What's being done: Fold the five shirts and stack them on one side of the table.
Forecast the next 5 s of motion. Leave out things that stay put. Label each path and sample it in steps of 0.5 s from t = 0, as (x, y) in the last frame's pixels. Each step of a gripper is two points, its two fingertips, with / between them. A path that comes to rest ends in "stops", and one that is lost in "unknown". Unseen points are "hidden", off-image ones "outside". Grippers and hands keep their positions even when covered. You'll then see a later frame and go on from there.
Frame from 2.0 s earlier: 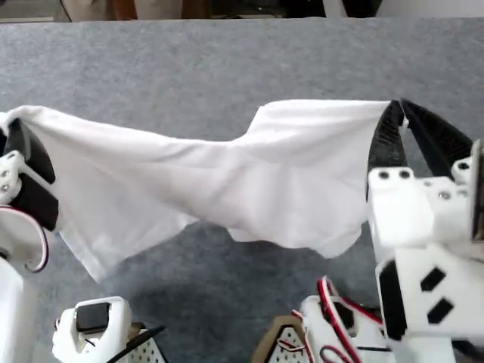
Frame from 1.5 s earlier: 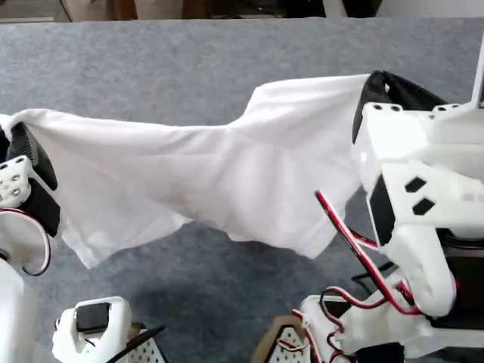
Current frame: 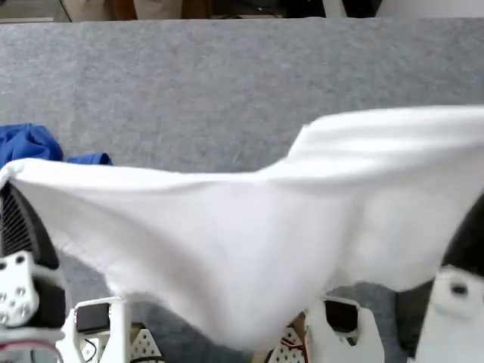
white printed T-shirt: (257, 219) (250, 178) (218, 162) (209, 141) (210, 137) (208, 163) (208, 144) (204, 170) (209, 176) (213, 183) (219, 188)
left gripper: (8, 181)/(1, 185) (17, 154)/(8, 157) (56, 94)/(47, 95) (81, 52)/(73, 54) (96, 48)/(88, 50) (100, 104)/(92, 105) (83, 59)/(75, 61) (86, 67)/(78, 68) (95, 97)/(87, 98) (104, 127)/(96, 129) (113, 154)/(105, 155)
right gripper: outside (465, 51)/(479, 51) (380, 29)/(391, 29) (341, 9)/(350, 9) (327, 9)/(336, 8) (312, 72)/(321, 71) (340, 28)/(352, 25) outside outside outside (242, 167)/(257, 161)

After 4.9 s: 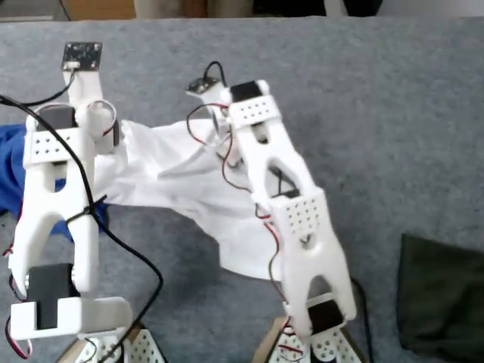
white printed T-shirt: (217, 188) (229, 191) (247, 198) (257, 204) (257, 204) (257, 204) (257, 204) (257, 204) (257, 204) (263, 171) (266, 164)
left gripper: (111, 151)/(104, 153) (119, 164)/(112, 166) (133, 180)/(125, 180) (142, 183)/(135, 183) (147, 184)/(139, 185) (147, 184)/(139, 185) (147, 184)/(139, 185) (147, 184)/(139, 185) (147, 184)/(139, 185) (132, 108)/(123, 109) (101, 92)/(90, 92)
right gripper: (234, 166)/(249, 160) (277, 172)/(288, 169) (318, 184)/(328, 184) (328, 180)/(345, 183) (268, 163)/(294, 157) (256, 181)/(279, 172) (249, 192)/(270, 181) (251, 191)/(263, 185) (271, 172)/(281, 168) (349, 74)/(358, 71) outside

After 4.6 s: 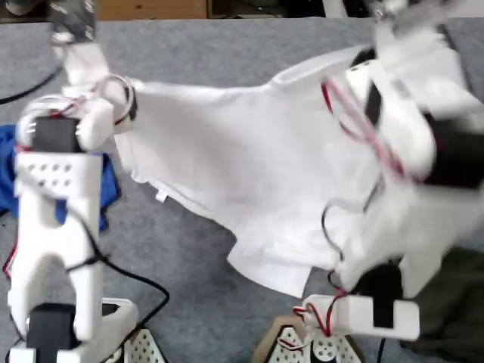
white printed T-shirt: (265, 163) (267, 164) (268, 165) (263, 174) (258, 184) (253, 193) (239, 204) (224, 214) (216, 221) stops
left gripper: (128, 89)/(119, 90) (95, 93)/(83, 92) (61, 97)/(48, 95) (67, 103)/(54, 101) (73, 109)/(61, 108) (79, 115)/(67, 114) (97, 133)/(83, 134) (114, 152)/(99, 153) (121, 173)/(98, 174) (124, 171)/(116, 173) (124, 171)/(116, 173)
right gripper: (367, 50)/(377, 48) outside outside outside outside (423, 3)/(436, 2) (353, 59)/(370, 54) (282, 114)/(304, 107) (236, 151)/(262, 143) (233, 153)/(253, 145) (239, 144)/(248, 141)

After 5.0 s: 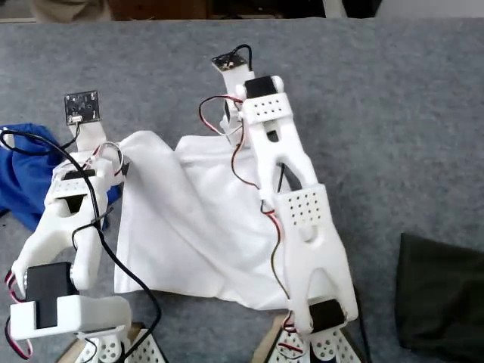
white printed T-shirt: (216, 219) (219, 215) (222, 210) (223, 198) (223, 181) (229, 149) (231, 138) (231, 132) (231, 136) (234, 121) (236, 146)
left gripper: (124, 171)/(116, 173) (124, 170)/(116, 172) (124, 168)/(116, 171) (112, 143)/(103, 145) (91, 101)/(80, 102) (80, 74)/(69, 74) (81, 70)/(70, 70) (92, 70)/(82, 71) (123, 62)/(116, 64) (139, 37)/(132, 39) (147, 88)/(140, 89)
right gripper: (239, 144)/(248, 141) (243, 116)/(252, 113) (247, 87)/(257, 84) (275, 72)/(285, 70) (319, 67)/(329, 66) (336, 19)/(347, 19) (336, 3)/(347, 1) (327, 0)/(337, 0) (308, 8)/(318, 5) (327, 2)/(336, 0) (321, 53)/(330, 50)

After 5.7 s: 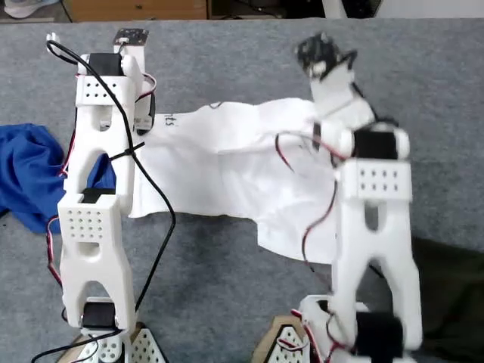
white printed T-shirt: (242, 170) (245, 176) (242, 179) (240, 180) (239, 182) (238, 183) stops
left gripper: (145, 133)/(138, 132) (154, 155)/(147, 154) (149, 185)/(141, 184) (146, 189)/(136, 187) (151, 196)/(130, 191) (147, 180)/(123, 177) (137, 157)/(120, 156) (136, 162)/(125, 158) (132, 157)/(125, 155) (134, 159)/(126, 157) (139, 176)/(130, 176)
right gripper: (313, 129)/(321, 125) (324, 188)/(333, 184) (326, 223)/(334, 219) (330, 237)/(339, 231) (328, 238)/(345, 227) (329, 222)/(348, 209) (311, 177)/(333, 168) (296, 156)/(313, 150) (305, 147)/(315, 144) (308, 154)/(320, 150) (290, 185)/(308, 178)

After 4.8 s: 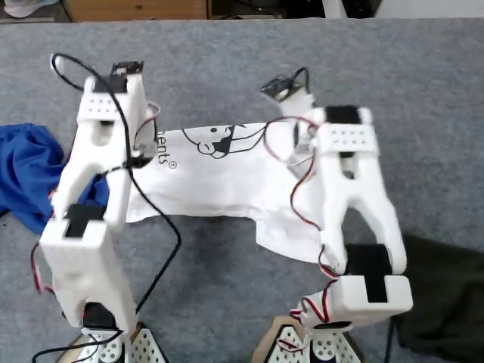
white printed T-shirt: (235, 181) (235, 181) (235, 181) (235, 181) (235, 181) (235, 181) (235, 181) (235, 181) (235, 181) (235, 181) (230, 172)
left gripper: (140, 167)/(130, 166) (138, 185)/(131, 186) stops
right gripper: (299, 178)/(315, 171) (283, 197)/(302, 189) (287, 217)/(307, 208) (291, 229)/(313, 220) (290, 244)/(312, 237) (289, 258)/(312, 255) (287, 263)/(309, 261) (287, 262)/(304, 259) (290, 261)/(300, 257) (289, 248)/(299, 245) (279, 188)/(290, 186)

